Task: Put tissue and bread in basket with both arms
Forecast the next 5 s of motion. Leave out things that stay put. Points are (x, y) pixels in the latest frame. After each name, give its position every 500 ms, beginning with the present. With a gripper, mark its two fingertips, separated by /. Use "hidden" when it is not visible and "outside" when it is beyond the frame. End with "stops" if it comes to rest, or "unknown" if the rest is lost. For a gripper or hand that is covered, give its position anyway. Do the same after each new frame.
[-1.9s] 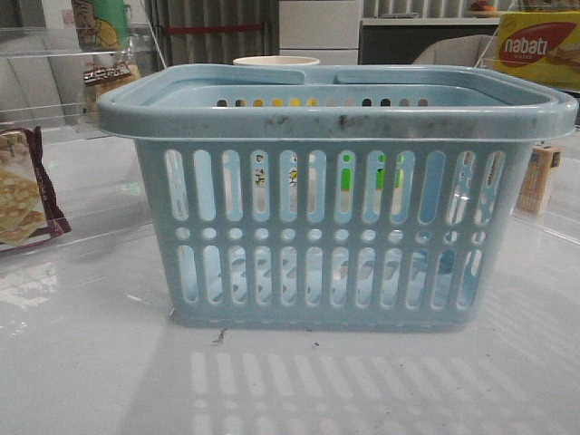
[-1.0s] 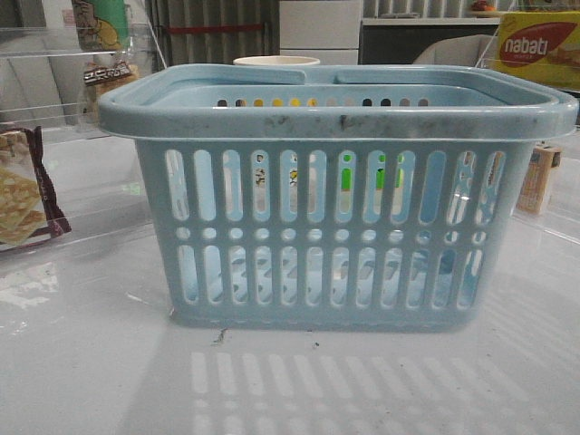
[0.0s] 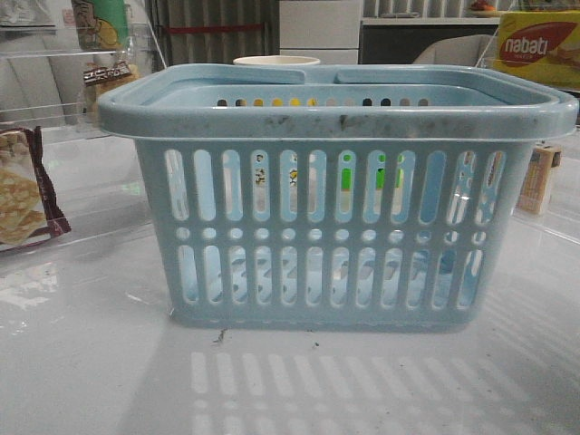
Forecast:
black tissue pack: hidden hidden hidden hidden hidden hidden hidden (344, 86) (403, 206) (432, 267) (432, 267)

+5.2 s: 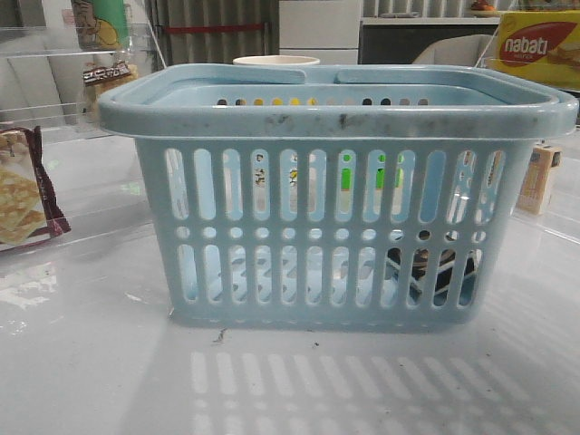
bread in clear wrapper: (111, 88) (111, 88) (111, 88) (111, 88) (105, 77) hidden hidden (280, 207) (290, 249) stops
left gripper: outside outside (22, 41)/(93, 54) (59, 70)/(119, 76) (78, 68)/(110, 74) outside outside (263, 43)/(312, 52) outside outside outside

